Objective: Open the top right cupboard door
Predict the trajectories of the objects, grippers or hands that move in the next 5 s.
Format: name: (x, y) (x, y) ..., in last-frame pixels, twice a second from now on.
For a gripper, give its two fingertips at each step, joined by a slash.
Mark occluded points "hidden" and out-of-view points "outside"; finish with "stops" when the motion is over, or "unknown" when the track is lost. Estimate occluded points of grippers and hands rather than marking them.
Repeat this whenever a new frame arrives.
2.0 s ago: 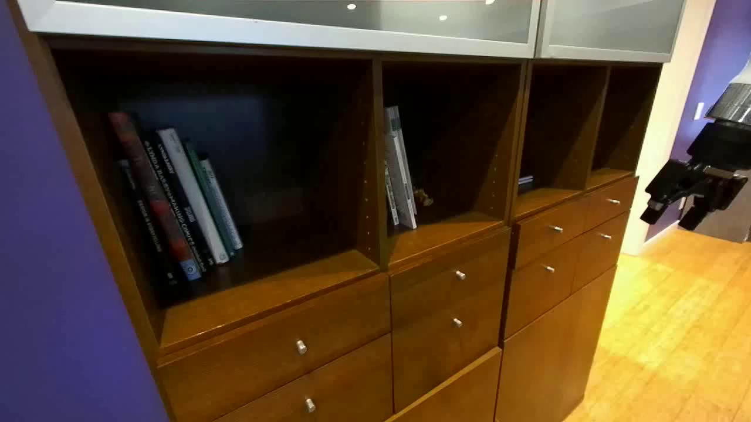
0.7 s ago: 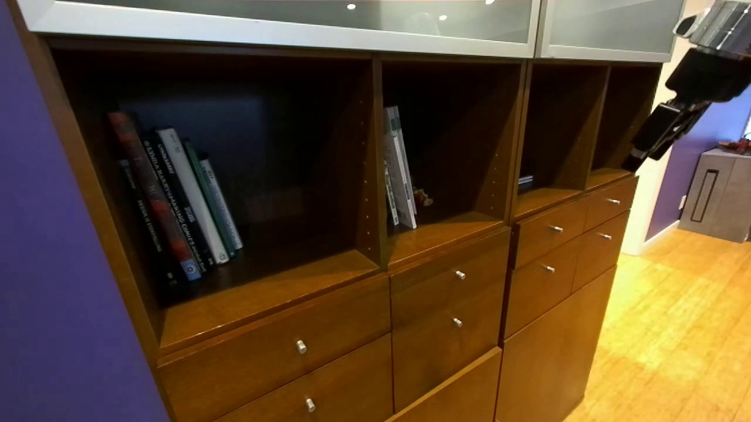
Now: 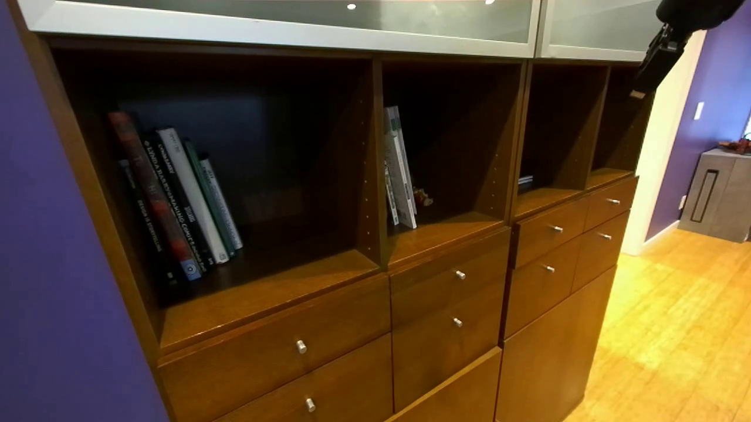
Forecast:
gripper: (641, 77)/(628, 105) (628, 71)/(618, 100) (601, 37)/(601, 73) (601, 18)/(606, 55) (600, 18)/(605, 55) outside/(611, 39) outside/(620, 30) outside/(599, 30) outside/(580, 28) (570, 13)/(572, 18) (574, 15)/(575, 15)

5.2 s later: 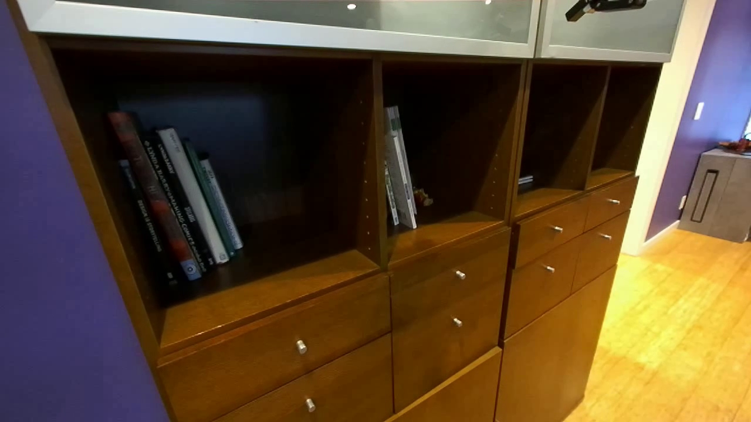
frosted glass cupboard door: (610, 29) (610, 29) (610, 29) (610, 29) (611, 29) (621, 29) (631, 28) (631, 28) (610, 29) stops
gripper: (571, 16)/(572, 17) (555, 15)/(555, 16) (549, 17)/(549, 18) (544, 18)/(544, 18) (540, 21)/(540, 22) (547, 23)/(547, 23) (577, 16)/(577, 16) outside outside (620, 1)/(620, 2) (575, 11)/(575, 11)

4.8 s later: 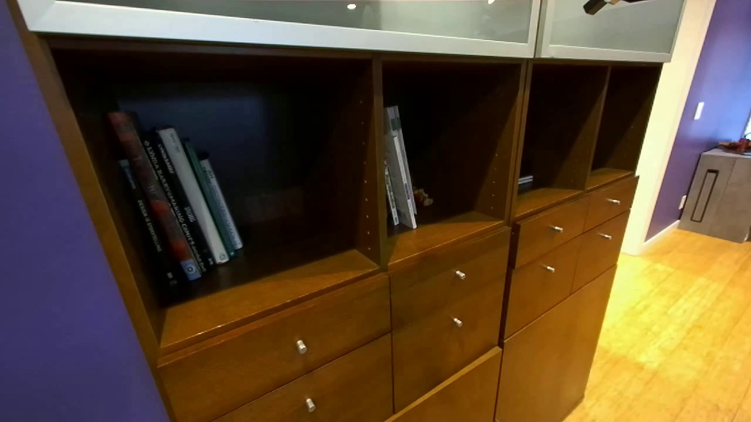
frosted glass cupboard door: (610, 29) (610, 29) (610, 29) (610, 29) (610, 29) (610, 29) (612, 29) (616, 29) (621, 29) (643, 28) (671, 25)
gripper: (589, 10)/(589, 10) (558, 15)/(558, 16) (544, 21)/(544, 22) (546, 22)/(546, 23) (546, 22)/(546, 22) (542, 22)/(543, 23) (535, 23)/(536, 24) (537, 22)/(538, 23) (560, 16)/(561, 17) outside outside

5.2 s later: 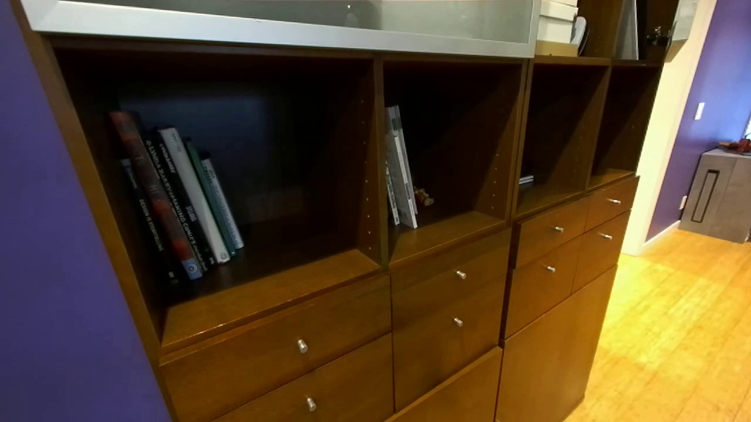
frosted glass cupboard door: (683, 23) (696, 24) (708, 24) stops

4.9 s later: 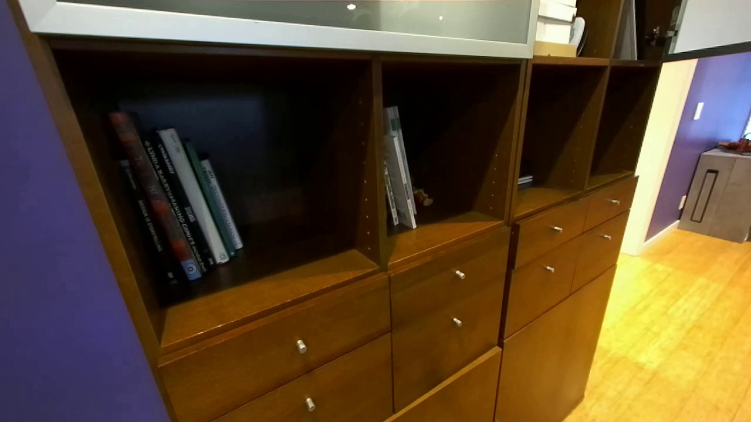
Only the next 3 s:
gripper: outside outside outside outside outside (749, 2)/(738, 14) (738, 9)/(716, 19)

